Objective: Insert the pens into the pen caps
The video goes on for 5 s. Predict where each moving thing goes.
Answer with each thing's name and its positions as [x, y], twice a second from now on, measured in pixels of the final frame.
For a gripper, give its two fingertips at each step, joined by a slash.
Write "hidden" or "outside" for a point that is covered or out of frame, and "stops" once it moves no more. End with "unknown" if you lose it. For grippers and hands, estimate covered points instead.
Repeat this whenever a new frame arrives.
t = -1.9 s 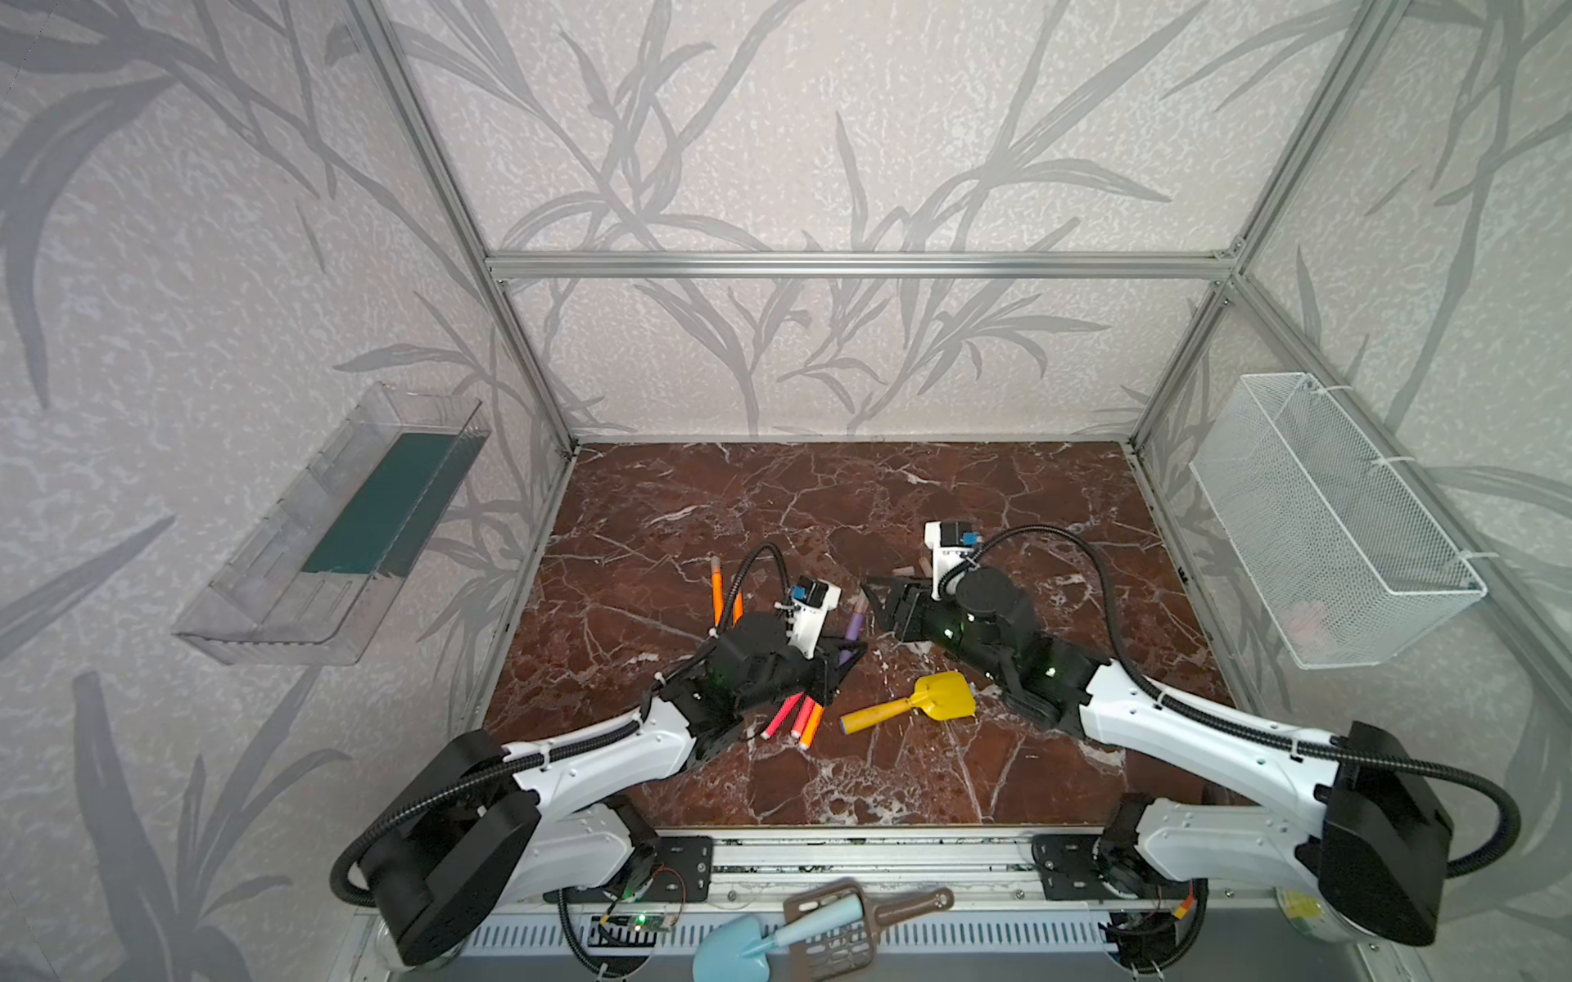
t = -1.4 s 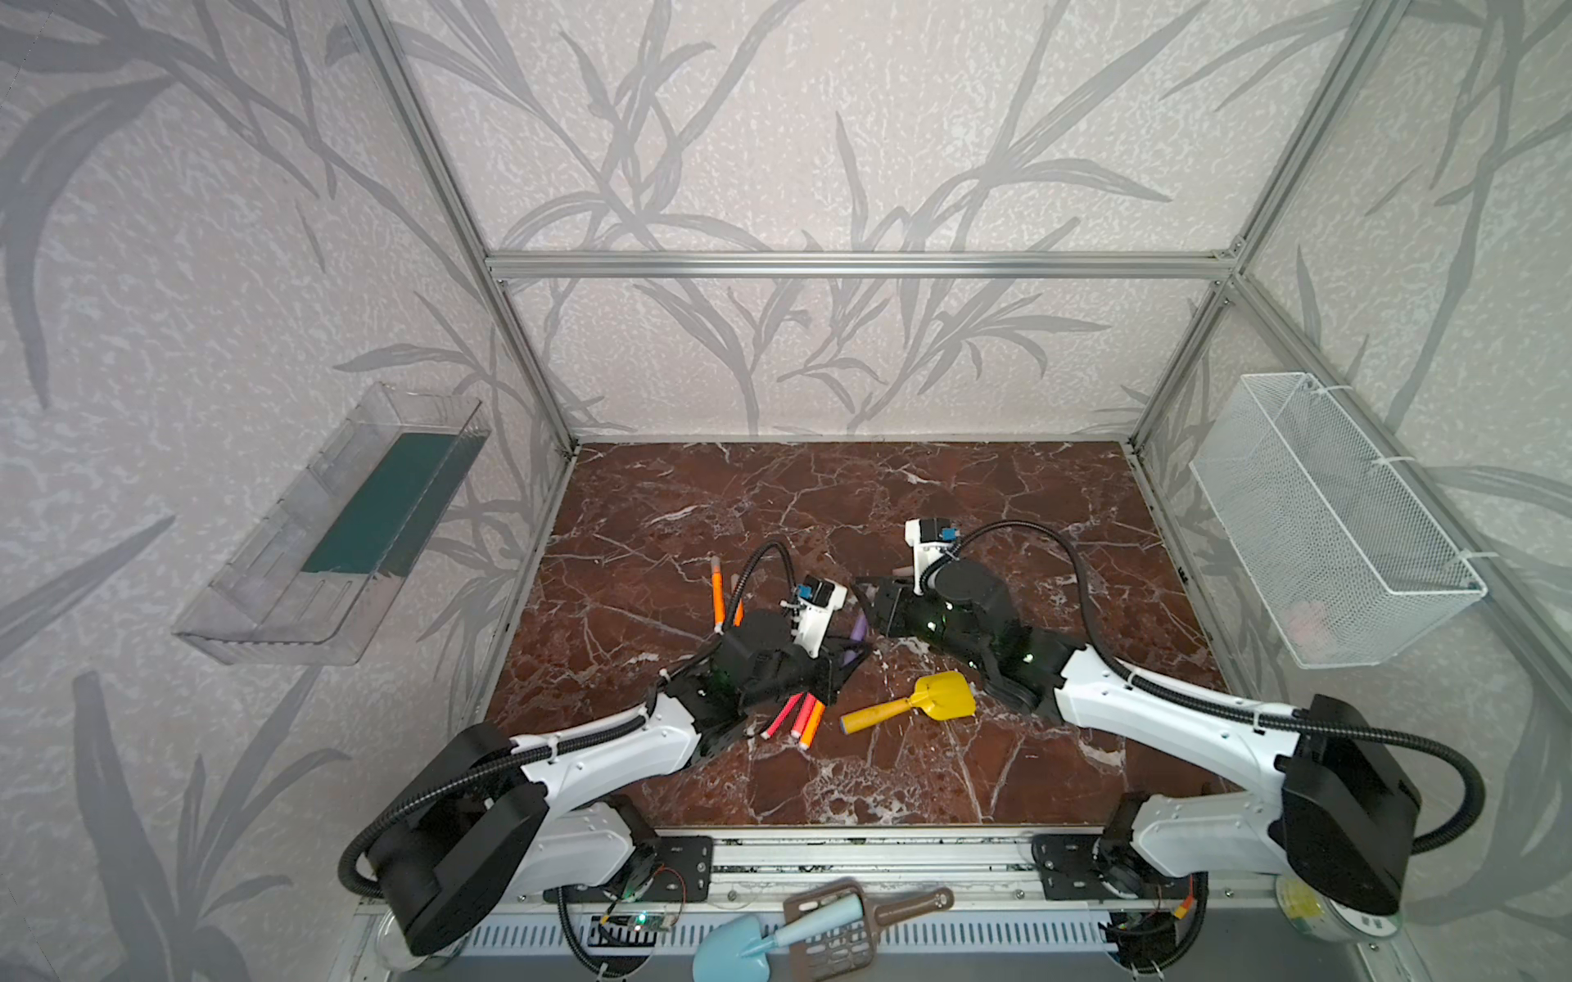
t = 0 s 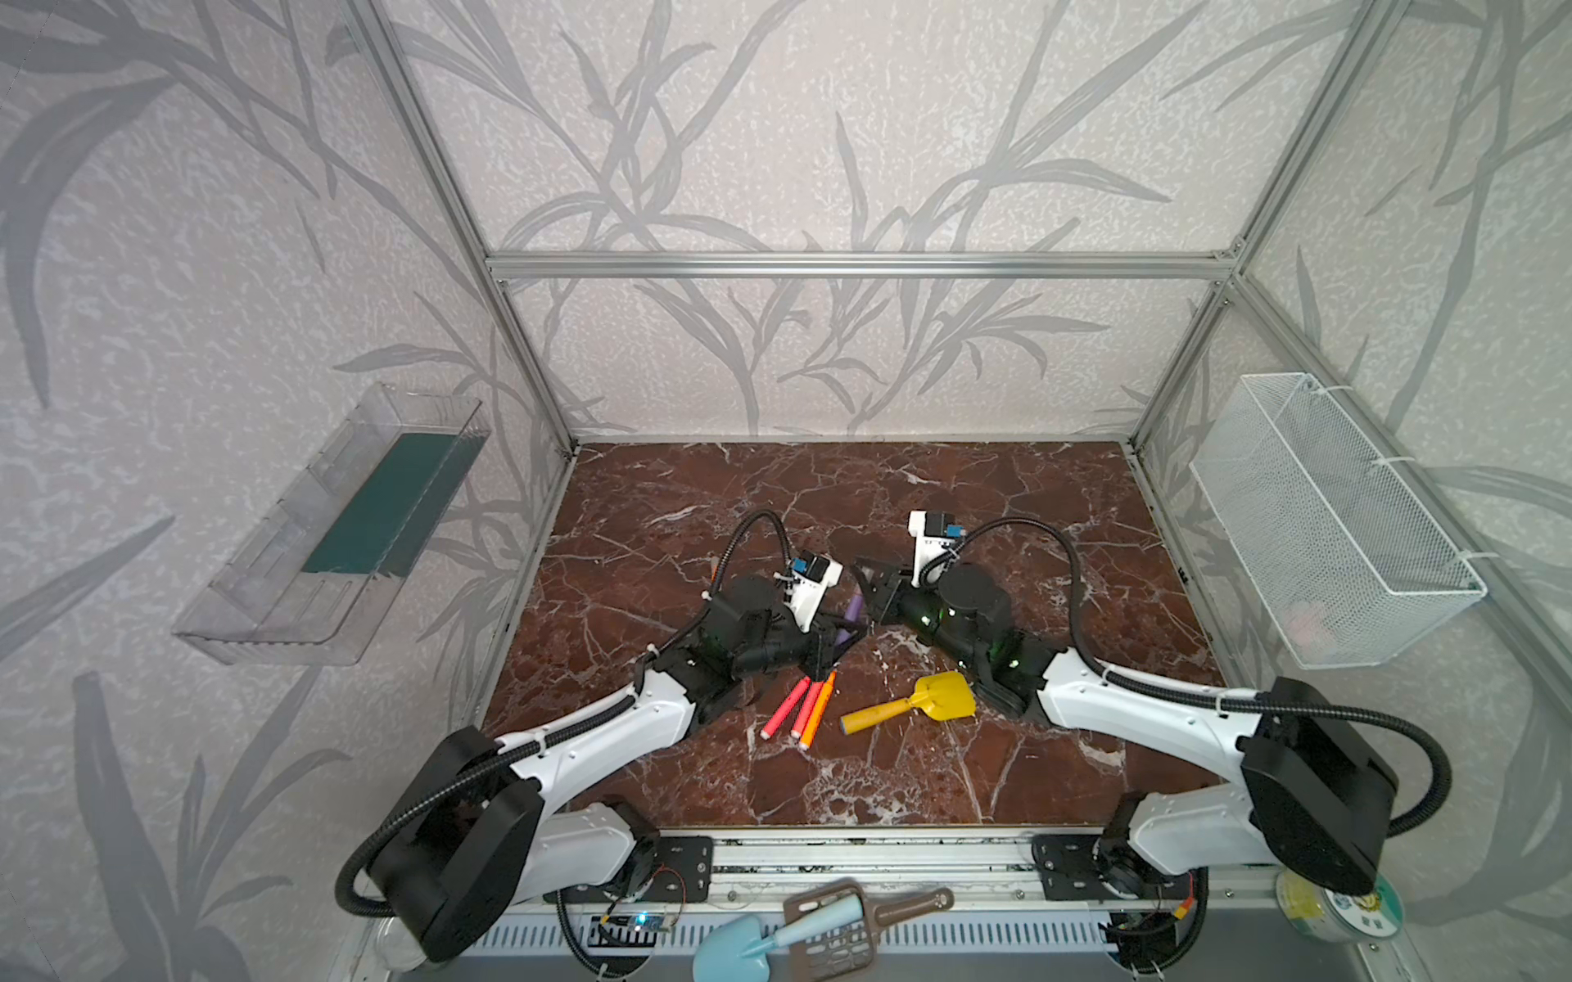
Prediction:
purple pen: [847, 621] [833, 631] [828, 631] [800, 603] hidden hidden hidden hidden hidden hidden hidden
translucent pen cap: [857, 589] [842, 599] [835, 597] [802, 570] hidden hidden hidden hidden hidden hidden [749, 601]
robot's left gripper: [858, 621]/[863, 625] [838, 634]/[844, 638] [842, 631]/[847, 635] [806, 585]/[812, 587] [779, 618]/[786, 618] [760, 621]/[767, 621] [743, 623]/[767, 623] [744, 628]/[777, 631] [743, 667]/[770, 671] [760, 638]/[782, 640] [761, 641]/[784, 643]
robot's right gripper: [848, 566]/[855, 566] [834, 583]/[841, 584] [830, 577]/[836, 577] [842, 617]/[877, 616] [898, 608]/[937, 614] [900, 609]/[939, 615] [907, 606]/[947, 613] [903, 581]/[943, 588] [891, 600]/[931, 604] [880, 624]/[916, 626] [880, 619]/[916, 620]

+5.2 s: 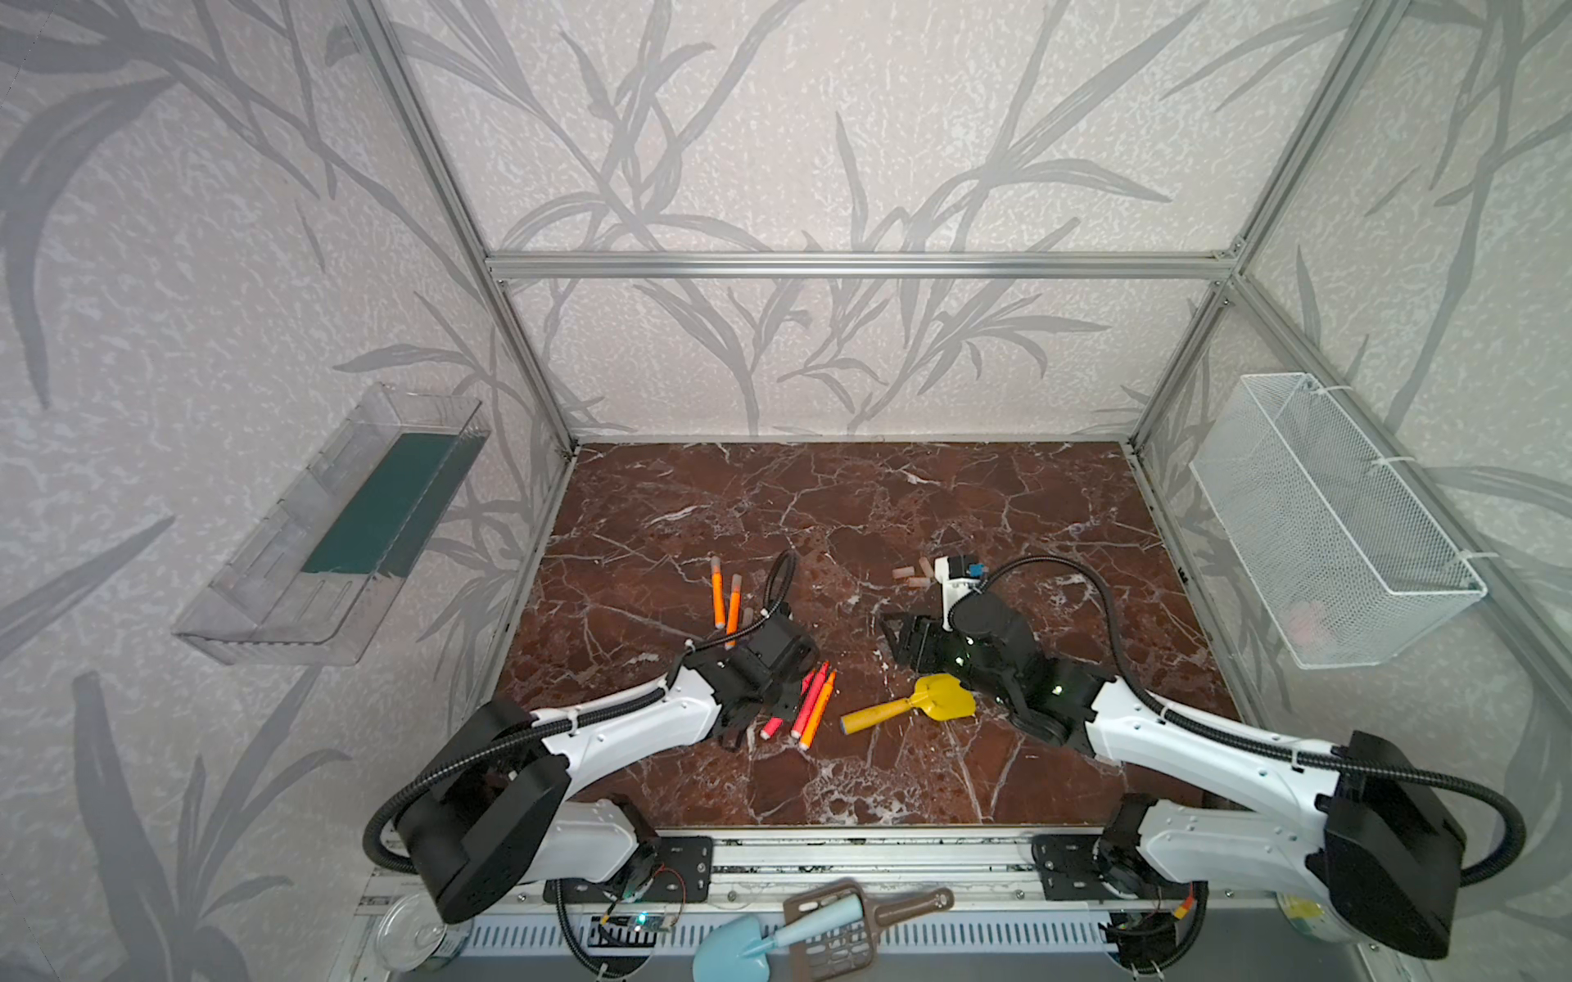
pink pen: [786, 707] hidden hidden hidden [823, 641] [840, 658] [843, 660] [845, 663] [847, 665] [845, 665] [828, 658]
robot's left gripper: [765, 679]/[788, 685] [768, 698]/[792, 704] [772, 698]/[786, 702] [777, 679]/[786, 681] [815, 651]/[822, 654] [837, 661]/[844, 665] [842, 664]/[849, 668] [840, 668]/[857, 678] [846, 671]/[862, 681] [846, 670]/[854, 675] [825, 660]/[833, 665]
robot's right gripper: [880, 618]/[915, 620] [877, 622]/[910, 623] [876, 620]/[909, 621] [879, 625]/[909, 629] [842, 637]/[868, 641] [833, 635]/[852, 639] [838, 638]/[845, 641] [847, 651]/[853, 654] [842, 645]/[847, 648] [837, 647]/[842, 650] [842, 639]/[864, 649]

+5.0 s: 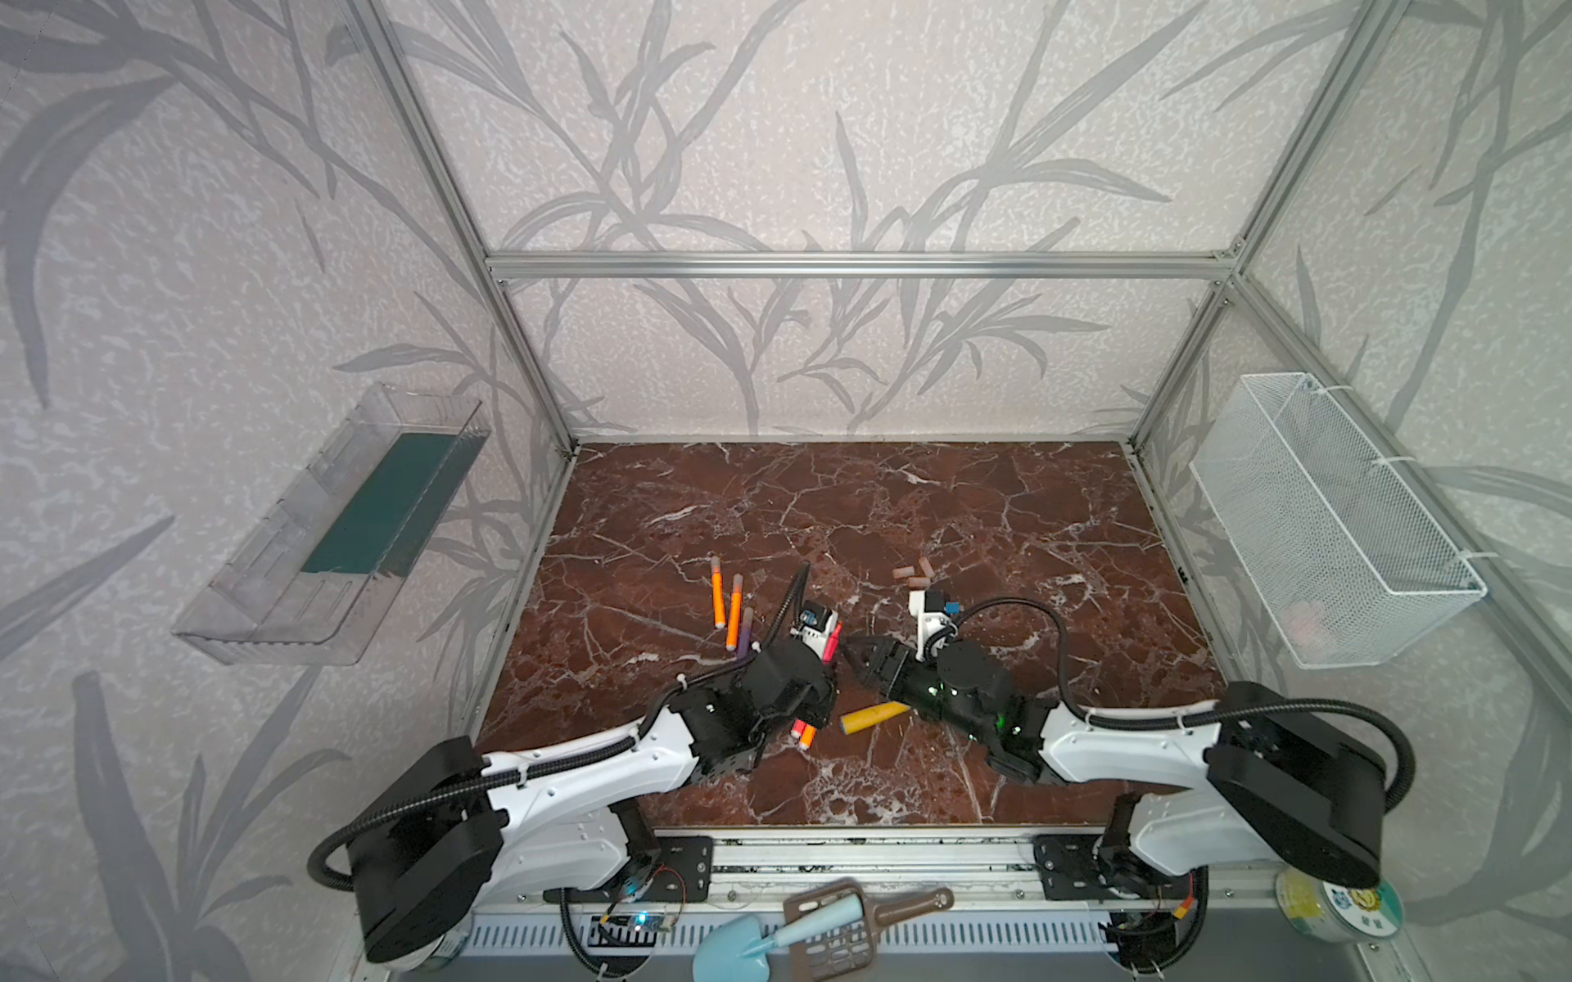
pink pen: [828, 658] [800, 646] [775, 641] [759, 638] [759, 638] [759, 638] [759, 638] [759, 638] [759, 638] [763, 640] [791, 649]
robot's left gripper: [824, 660]/[833, 664] [763, 644]/[772, 645] [755, 646]/[764, 647] [755, 647]/[764, 648] [755, 647]/[764, 648] [756, 648]/[765, 649] [757, 649]/[766, 650] [757, 649]/[766, 650] [757, 650]/[766, 651] [758, 650]/[767, 651] [789, 656]/[797, 658]
robot's right gripper: [842, 639]/[864, 649] [919, 591]/[952, 605] [903, 583]/[935, 592] [901, 576]/[935, 582] [906, 576]/[940, 581] [928, 597]/[956, 602] [923, 585]/[950, 591] [920, 573]/[944, 579] [934, 577]/[951, 582] [940, 576]/[948, 578] [950, 584]/[958, 587]

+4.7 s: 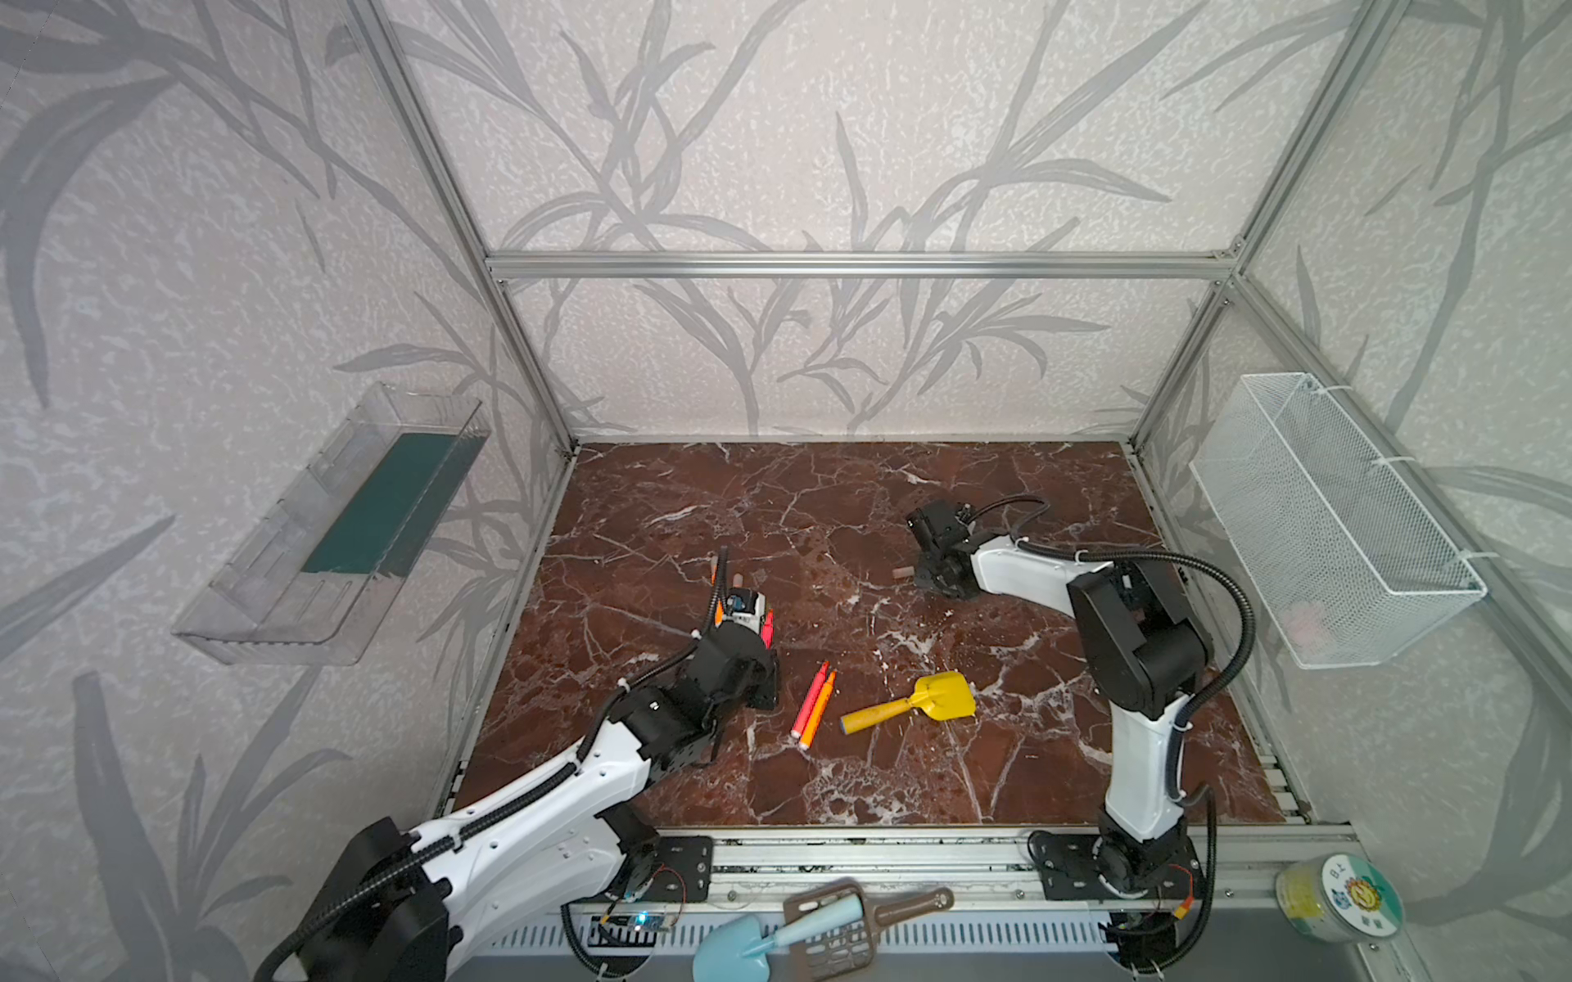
pink pen: [766, 641] [813, 655] [839, 655] [855, 652] [857, 651] [857, 651] [856, 652] stops
translucent pinkish pen cap: hidden hidden [901, 597] [885, 600] [871, 602] stops
robot's left gripper: [766, 654]/[775, 655] [819, 667]/[827, 669] [851, 667]/[858, 670] [863, 668]/[870, 670] [865, 666]/[872, 669] [866, 668]/[873, 671] [864, 670]/[871, 672] [861, 665]/[869, 667] [857, 658]/[864, 661] [843, 652]/[850, 655] [853, 669]/[860, 674]
robot's right gripper: [940, 576]/[948, 578] [947, 578]/[956, 581] [911, 599]/[917, 601] [886, 595]/[891, 597] [872, 598]/[877, 600] [868, 593]/[873, 596] [865, 600]/[870, 602] [861, 610]/[865, 611] [856, 610]/[860, 611] [855, 617]/[872, 619] [867, 605]/[891, 607]

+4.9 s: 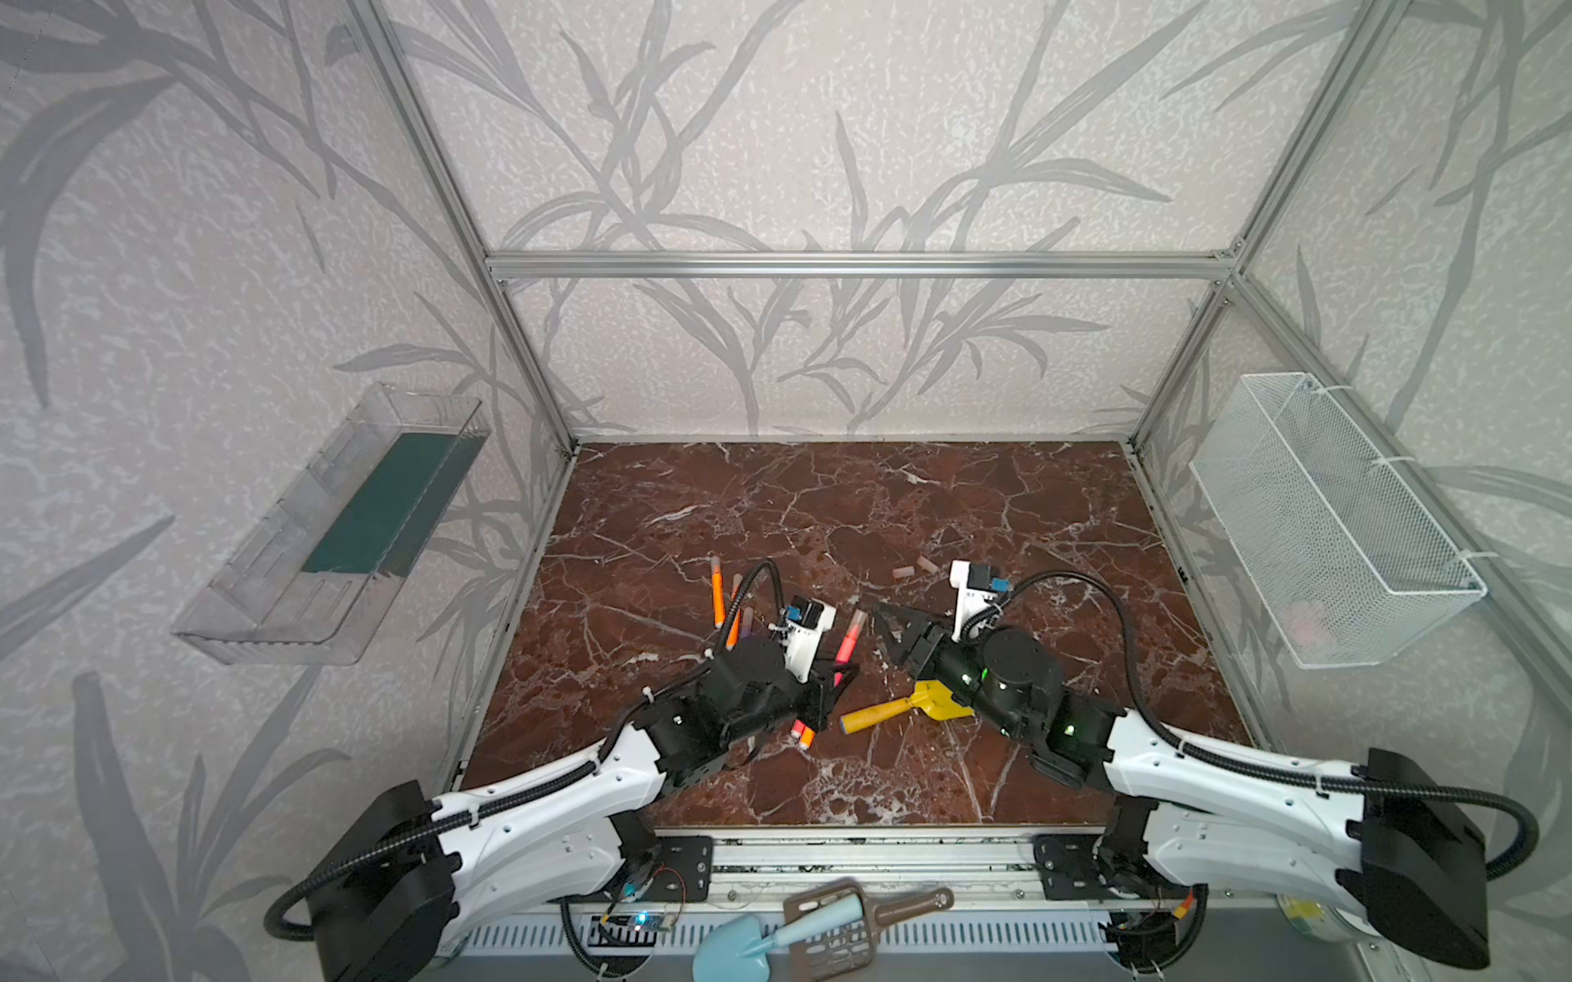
pink pen: [845, 648] [841, 648] [837, 648] [828, 650] [811, 653] [811, 653] [795, 635] [779, 616] [769, 650] [789, 664] [806, 665]
translucent pinkish pen cap: [862, 606] [858, 609] [855, 612] [852, 614] hidden hidden hidden [781, 587] [776, 609] [811, 628] [811, 628]
robot's left gripper: [851, 664]/[858, 669] [852, 670]/[859, 676] [846, 663]/[853, 668] [837, 643]/[844, 648] [813, 645]/[820, 650] [824, 657]/[831, 661] [821, 661]/[827, 665] [784, 629]/[792, 630] [773, 655]/[780, 656] [762, 647]/[786, 648] [763, 634]/[788, 635]
robot's right gripper: [874, 607]/[897, 609] [848, 610]/[869, 611] [843, 614]/[849, 615] [832, 596]/[839, 597] [813, 605]/[821, 606] [815, 612]/[822, 613] [815, 619]/[823, 621] [886, 632]/[918, 638] [837, 655]/[877, 656] [812, 672]/[841, 671] [820, 659]/[847, 659]

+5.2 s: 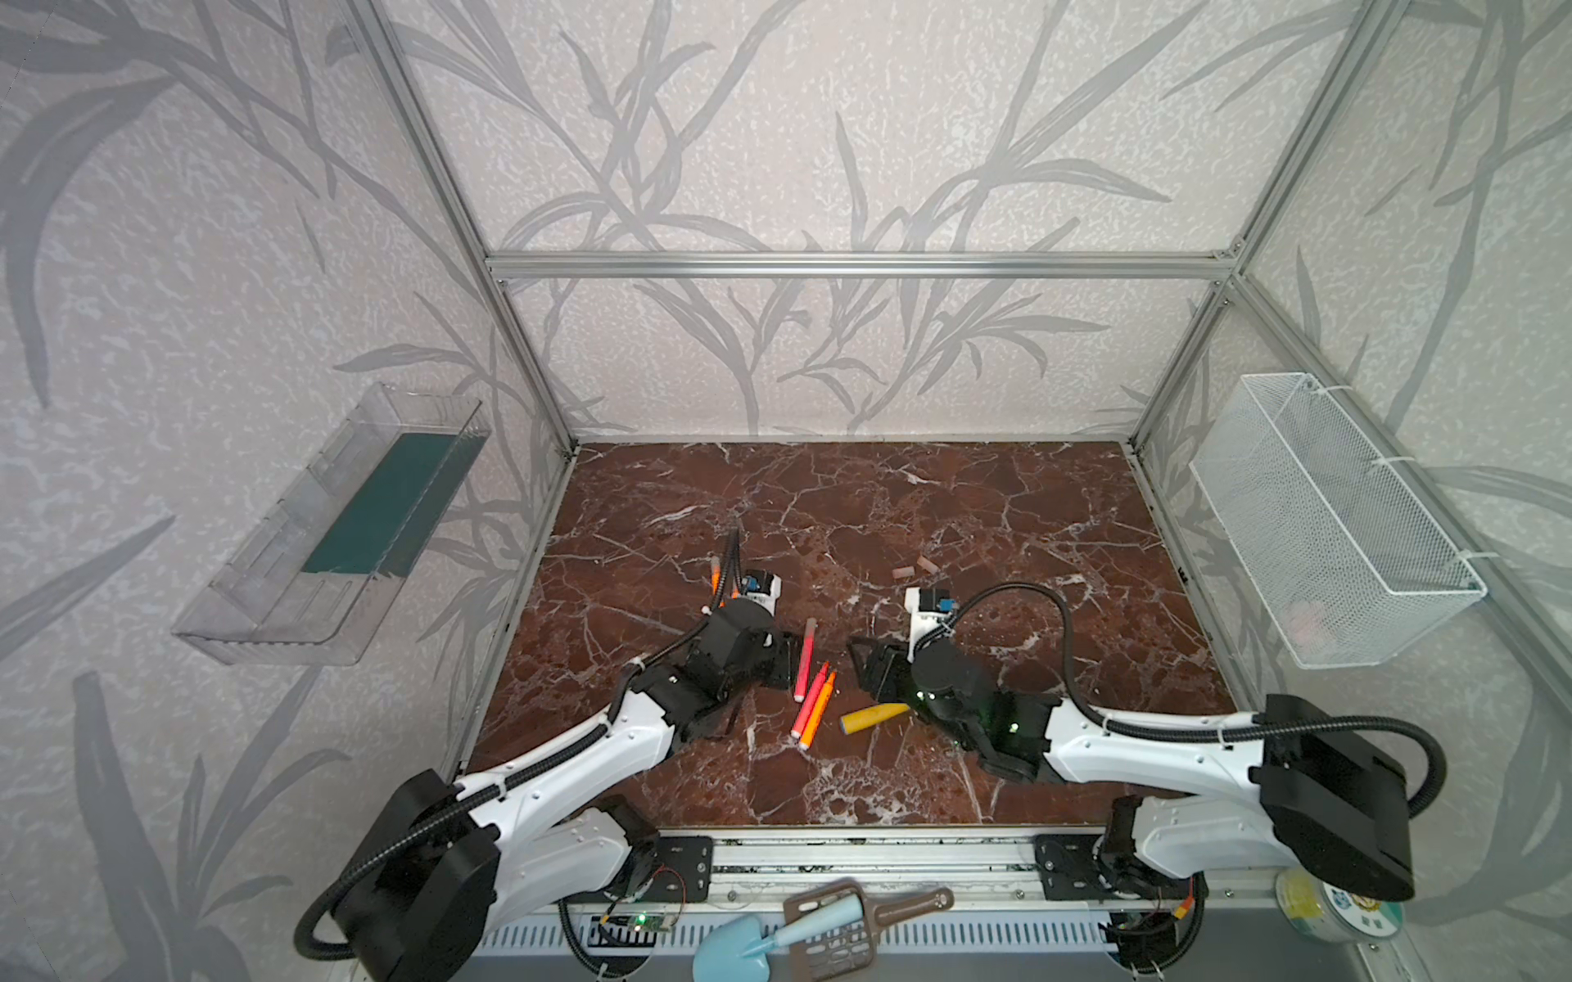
pink pen: [808, 702] [808, 702] [809, 702] [813, 702] [819, 692] [828, 667] [837, 642] [835, 643] [840, 655] stops
robot's left gripper: [777, 638]/[803, 642] [794, 685]/[813, 692] [797, 697]/[812, 703] [797, 703]/[814, 710] [808, 705]/[819, 710] [808, 684]/[816, 687] [830, 653]/[838, 656] [826, 656]/[833, 659] [841, 664]/[848, 668] stops
robot's right gripper: [849, 640]/[876, 643] [895, 634]/[922, 639] [899, 632]/[926, 638] [900, 631]/[927, 637] [901, 634]/[928, 639] [908, 635]/[934, 641] [865, 640]/[889, 645] [835, 637]/[856, 642] [838, 628]/[855, 632] stops

